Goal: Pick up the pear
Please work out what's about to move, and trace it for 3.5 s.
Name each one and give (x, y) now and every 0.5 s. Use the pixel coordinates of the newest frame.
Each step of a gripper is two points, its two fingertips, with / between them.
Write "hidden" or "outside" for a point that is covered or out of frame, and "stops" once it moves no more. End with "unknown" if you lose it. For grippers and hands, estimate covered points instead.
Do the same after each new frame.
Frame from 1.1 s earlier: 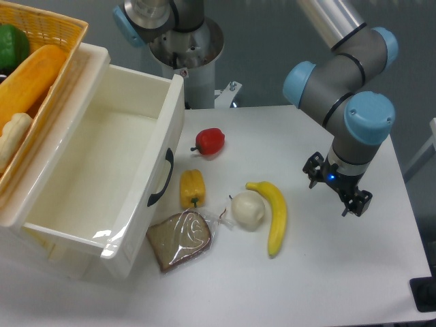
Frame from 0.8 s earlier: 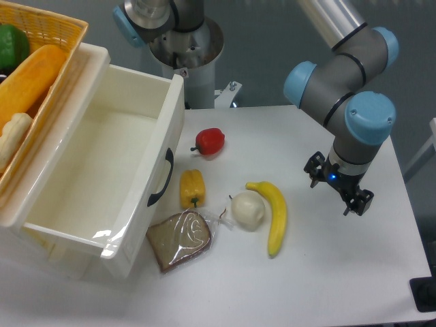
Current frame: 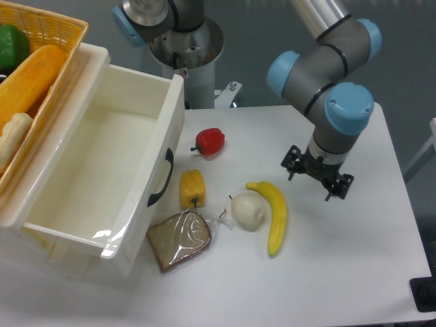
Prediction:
pale white pear: (247, 210) (247, 210) (247, 210) (247, 210) (247, 210) (247, 211) (259, 217) (281, 218)
gripper: (324, 197)/(290, 178) (293, 192)/(256, 187) (276, 196)/(241, 201) (266, 200)/(233, 208) (262, 203)/(229, 211) (252, 209)/(236, 211) (265, 219)/(252, 219) (289, 220)/(278, 216)

